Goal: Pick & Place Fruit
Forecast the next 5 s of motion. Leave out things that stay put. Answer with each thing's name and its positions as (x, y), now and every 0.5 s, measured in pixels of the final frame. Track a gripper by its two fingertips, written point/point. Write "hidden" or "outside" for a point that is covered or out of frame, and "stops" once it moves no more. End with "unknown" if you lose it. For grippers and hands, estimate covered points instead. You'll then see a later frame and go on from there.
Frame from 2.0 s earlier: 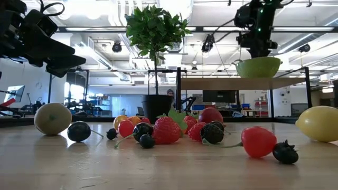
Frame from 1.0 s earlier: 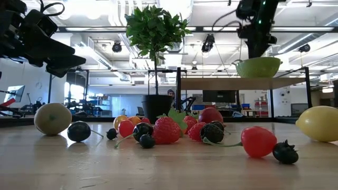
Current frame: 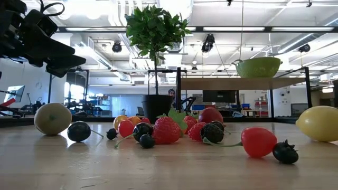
dark cherry: (217, 128) (217, 128) (217, 128) (217, 128) (217, 128) (217, 128) (217, 128) (217, 128) (219, 129) (219, 129) (225, 101)
robot's right gripper: outside (221, 43)/(213, 45) (226, 88)/(209, 87) (223, 122)/(204, 116) (228, 136)/(210, 131) (225, 135)/(211, 131) (224, 134)/(216, 132) (225, 134)/(208, 131) (224, 137)/(213, 134) (224, 137)/(214, 135) (230, 119)/(221, 118)

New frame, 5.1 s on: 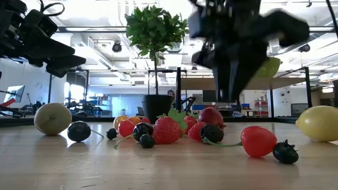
robot's right gripper: (231, 100)/(222, 100) (220, 36)/(219, 38) (237, 48)/(239, 48) (253, 65)/(255, 65) (254, 72)/(257, 71) (252, 69)/(257, 69) (246, 50)/(250, 52) (226, 9)/(225, 16) outside (243, 19)/(227, 29) (264, 23)/(237, 40)

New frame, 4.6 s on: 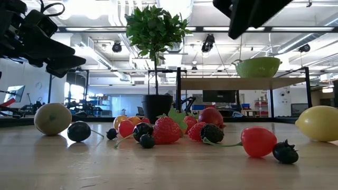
red cherry with green stem: (258, 142) (258, 142) (258, 142) (253, 140) (247, 140) (243, 141) (243, 141) (241, 141) (237, 141) (243, 106) (243, 64)
robot's right gripper: (251, 27)/(233, 37) (263, 32)/(234, 48) (252, 104)/(232, 105) (259, 121)/(240, 118) (255, 137)/(238, 131) (248, 157)/(236, 149) (247, 156)/(236, 150) (243, 156)/(225, 145) (237, 152)/(227, 146) (239, 127)/(230, 125) (246, 57)/(241, 58)

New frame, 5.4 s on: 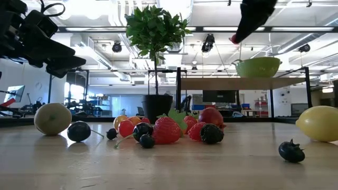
red cherry with green stem: (236, 39) (245, 44) (251, 48) hidden hidden hidden hidden hidden hidden hidden hidden
robot's right gripper: (236, 43)/(236, 44) (243, 46)/(246, 46) (252, 53)/(257, 53) (260, 65)/(264, 64) (261, 67)/(266, 65) (255, 62)/(262, 60) (232, 31)/(235, 35) outside outside outside outside

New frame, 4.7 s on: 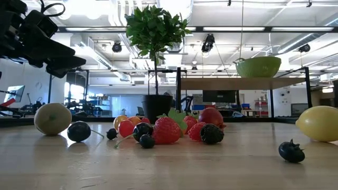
dark blueberry: (292, 151) (292, 151) (292, 151) (292, 151) (292, 151) (292, 151) (292, 151) (297, 153) (295, 132) (258, 59) (240, 30)
robot's right gripper: outside outside outside (317, 46)/(260, 57) (308, 108)/(252, 106) (324, 161)/(264, 145) (316, 171)/(272, 157) (300, 166)/(284, 161) (297, 154)/(286, 151) (259, 54)/(256, 55) (236, 29)/(236, 30)

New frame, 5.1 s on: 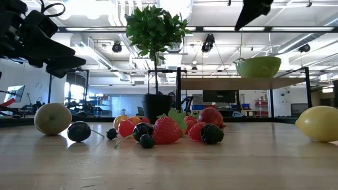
robot's right gripper: (237, 29)/(237, 29) (250, 42)/(251, 42) (253, 59)/(254, 59) (257, 67)/(258, 67) (255, 68)/(258, 66) (252, 56)/(257, 56) (242, 24)/(243, 28) outside outside (315, 35)/(315, 35) (305, 41)/(305, 41)

